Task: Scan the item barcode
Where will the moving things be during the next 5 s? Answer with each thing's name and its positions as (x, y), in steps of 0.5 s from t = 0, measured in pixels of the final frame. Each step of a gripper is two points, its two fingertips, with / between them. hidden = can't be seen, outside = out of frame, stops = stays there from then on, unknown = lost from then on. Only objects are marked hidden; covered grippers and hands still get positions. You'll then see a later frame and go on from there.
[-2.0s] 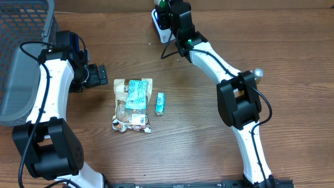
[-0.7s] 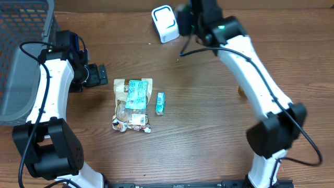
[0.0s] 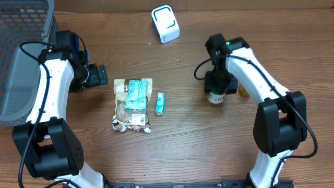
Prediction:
jar with green lid: (217, 95) (217, 100) (218, 100) (218, 99) (219, 100) (227, 101) hidden hidden (229, 101) (229, 101) hidden
small teal tissue pack: (160, 103) (160, 103) (160, 103) (160, 103) (160, 103) (160, 103) (160, 103) (160, 103) (160, 104) (161, 104) (170, 103)
robot's right gripper: (210, 93)/(225, 94) (210, 100)/(225, 101) (208, 94)/(227, 95) (197, 81)/(208, 81) (200, 96)/(207, 95) (212, 94)/(219, 95) (175, 94)/(182, 95) (155, 105)/(165, 104) (156, 106)/(165, 106) (159, 105)/(164, 105) (166, 106)/(166, 106)

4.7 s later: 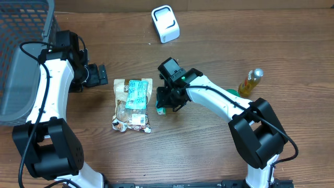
small teal tissue pack: (161, 103) (177, 103) (181, 102) (175, 103) (174, 103) (174, 103) (174, 103) (174, 103) (174, 102) (175, 99) (176, 86)
robot's right gripper: (161, 105)/(162, 105) (176, 104)/(176, 104) (182, 103)/(183, 103) (178, 102)/(187, 101) (168, 101)/(191, 101) (177, 102)/(184, 102) (177, 103)/(184, 104) (176, 104)/(181, 105) (176, 104)/(179, 104) (180, 104)/(180, 104) (181, 86)/(181, 86)

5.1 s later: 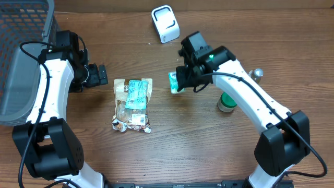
small teal tissue pack: (176, 83) (180, 49) hidden hidden (166, 6) (172, 10) (171, 11) (170, 8) (183, 31) (212, 79) (218, 84)
robot's right gripper: (182, 80)/(182, 80) (188, 47)/(188, 47) (180, 18)/(180, 18) (171, 5)/(171, 5) (166, 10)/(166, 10) (175, 13)/(175, 13) (172, 14)/(172, 14) (175, 17)/(175, 17) (197, 41)/(197, 41) (215, 79)/(215, 79) (214, 81)/(225, 81)

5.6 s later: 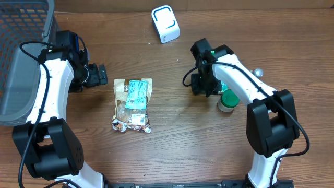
flat teal packet: (137, 95) (137, 95) (137, 95) (137, 95) (137, 95) (138, 95) (149, 92) (160, 94) (170, 99) (176, 101) (176, 101)
robot's right gripper: (197, 94)/(207, 94) (212, 98)/(222, 99) (164, 84)/(173, 86) (141, 91)/(151, 91) (139, 96)/(149, 96) (144, 98)/(144, 98) (155, 92)/(155, 92) (177, 99)/(180, 100) (176, 100)/(184, 100) (171, 111)/(180, 110) (167, 97)/(176, 96)

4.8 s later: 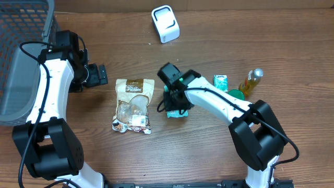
robot's right gripper: (169, 107)/(179, 107) (172, 94)/(179, 93) (170, 98)/(180, 97) (179, 95)/(190, 94) (194, 106)/(199, 106) (174, 125)/(181, 124) (170, 103)/(174, 103) (173, 77)/(180, 77) (175, 84)/(183, 84) (177, 92)/(185, 92) (180, 99)/(190, 99)

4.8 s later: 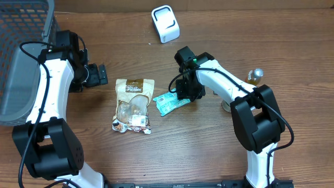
robot's right gripper: (180, 99)/(189, 99) (180, 97)/(191, 96) (179, 95)/(190, 95) (179, 96)/(190, 96) (179, 97)/(190, 96) (179, 99)/(192, 97) (177, 99)/(191, 97) (181, 98)/(183, 98) (178, 96)/(189, 95) (179, 101)/(184, 101) (181, 99)/(181, 99)

